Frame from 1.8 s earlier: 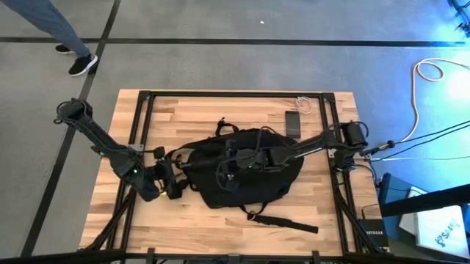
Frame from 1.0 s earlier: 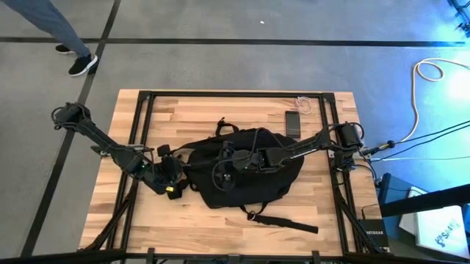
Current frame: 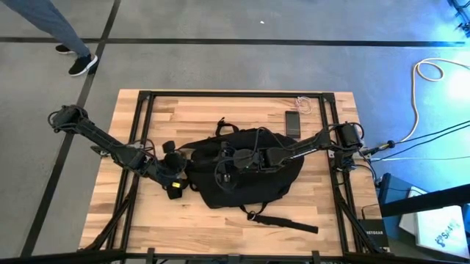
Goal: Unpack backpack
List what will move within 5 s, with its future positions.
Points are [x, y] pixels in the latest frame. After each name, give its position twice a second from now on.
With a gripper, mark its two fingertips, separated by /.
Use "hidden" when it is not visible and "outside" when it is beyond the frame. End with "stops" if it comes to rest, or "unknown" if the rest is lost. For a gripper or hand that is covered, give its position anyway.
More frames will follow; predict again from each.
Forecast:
robot's left gripper: [191, 161]/[191, 161] [194, 161]/[194, 161] [194, 164]/[194, 164] [194, 164]/[194, 164] [194, 164]/[194, 164] [197, 164]/[197, 164] [196, 163]/[196, 163] [196, 162]/[196, 162] [196, 162]/[196, 162] [195, 157]/[196, 161] [186, 161]/[188, 172]
robot's right gripper: [207, 173]/[207, 164] [202, 174]/[202, 165] [196, 167]/[198, 159] [193, 171]/[195, 157] [191, 169]/[193, 157] [189, 167]/[190, 158] [190, 168]/[191, 159] [190, 167]/[190, 165] stops

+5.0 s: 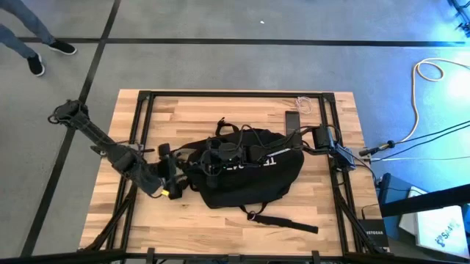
robot's left gripper: [186, 161]/[188, 172] [183, 157]/[186, 170] [190, 158]/[193, 174] [192, 166]/[192, 183] [194, 166]/[193, 182] [195, 168]/[195, 178] [197, 174]/[196, 178] stops
robot's right gripper: [192, 166]/[192, 166] [192, 167]/[192, 167] [192, 168]/[192, 168] [192, 169]/[192, 169] [192, 168]/[192, 168] [192, 168]/[192, 168] [192, 168]/[192, 168] [193, 170]/[193, 170] [197, 166]/[197, 166] [199, 161]/[199, 161] [201, 160]/[201, 160]

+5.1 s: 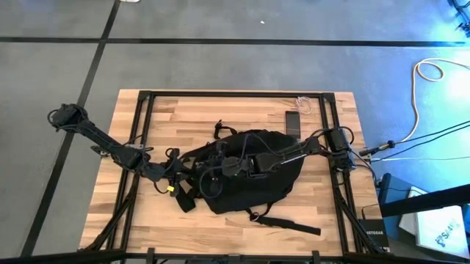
black backpack: [243, 171] [243, 171] [242, 170] [241, 170] [239, 168] [237, 165] stops
robot's left gripper: [195, 174]/[195, 176] [195, 174]/[195, 176] [195, 174]/[195, 176] [194, 174]/[194, 176] [189, 177]/[189, 178] [188, 180]/[188, 181] stops
robot's right gripper: [201, 161]/[201, 161] [207, 151]/[207, 151] [214, 143]/[214, 143] [221, 143]/[221, 143] [227, 142]/[227, 142] [237, 139]/[237, 139] [252, 134]/[252, 134] [265, 131]/[265, 131] [270, 129]/[270, 129] [280, 127]/[280, 127] [289, 127]/[289, 127]

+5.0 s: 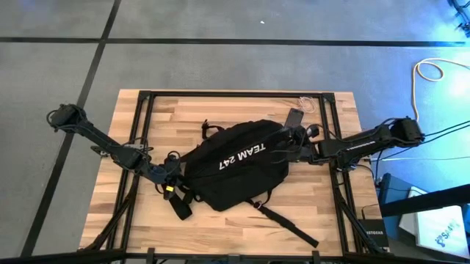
robot's left gripper: [187, 182]/[187, 184] [187, 182]/[187, 184] [188, 180]/[188, 182] [188, 178]/[188, 180] [189, 175]/[189, 177] [189, 170]/[190, 174] [191, 153]/[196, 167] [195, 149]/[200, 163] [198, 150]/[205, 163] [201, 155]/[206, 169] [200, 159]/[205, 173]
robot's right gripper: [289, 127]/[289, 127] [298, 128]/[298, 128] [303, 129]/[303, 129] [304, 130]/[304, 130] [305, 132]/[305, 132] [297, 134]/[298, 133] [281, 134]/[294, 128] [261, 139]/[272, 128] [257, 141]/[268, 131] [262, 146]/[272, 134] [276, 147]/[288, 138]

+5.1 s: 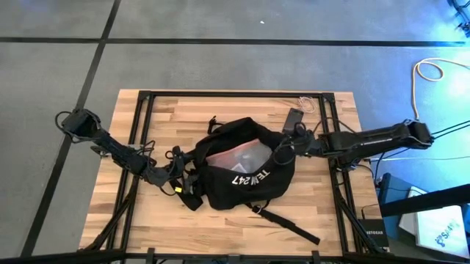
translucent pouch with orange zipper: [241, 161] [242, 162] [242, 154] [243, 154] [242, 157] [243, 158] [248, 165] stops
robot's left gripper: [200, 159]/[205, 173] [201, 171]/[201, 186] [191, 154]/[195, 168] [193, 163]/[195, 178] [190, 154]/[193, 168] [210, 148]/[215, 163] [233, 181]/[231, 197] stops
robot's right gripper: [278, 150]/[289, 141] [284, 155]/[296, 148] [269, 154]/[276, 144] [268, 153]/[276, 143] [264, 150]/[271, 140] [251, 152]/[259, 140] [251, 148]/[259, 135] [254, 163]/[256, 147] [255, 159]/[257, 146] [251, 155]/[253, 145] [250, 166]/[248, 157]

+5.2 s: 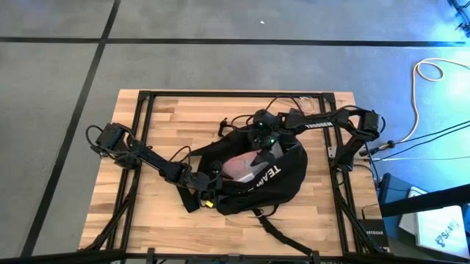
black backpack: [248, 169] [248, 169] [248, 169] [248, 169] [246, 163] [245, 157] [243, 152] [240, 147] [236, 141] [233, 134] [231, 129]
translucent pouch with orange zipper: [251, 165] [251, 165] [251, 165] [250, 165] [249, 156] [247, 148] [246, 142] [242, 140] [235, 140] [242, 157] [259, 184]
robot's left gripper: [233, 179]/[231, 195] [233, 179]/[231, 195] [234, 180]/[232, 196] [234, 183]/[231, 200] [232, 188]/[227, 205] [230, 190]/[226, 208] [232, 185]/[229, 202] [232, 168]/[233, 183] [226, 155]/[230, 168] [218, 146]/[225, 158] [216, 136]/[222, 147]
robot's right gripper: [251, 166]/[248, 159] [249, 165]/[248, 162] [246, 162]/[246, 162] [245, 162]/[245, 162] [241, 163]/[241, 163] [238, 142]/[238, 142] [237, 130]/[237, 130] [233, 130]/[233, 130] [229, 132]/[229, 132] [235, 165]/[235, 165] [248, 195]/[248, 195]

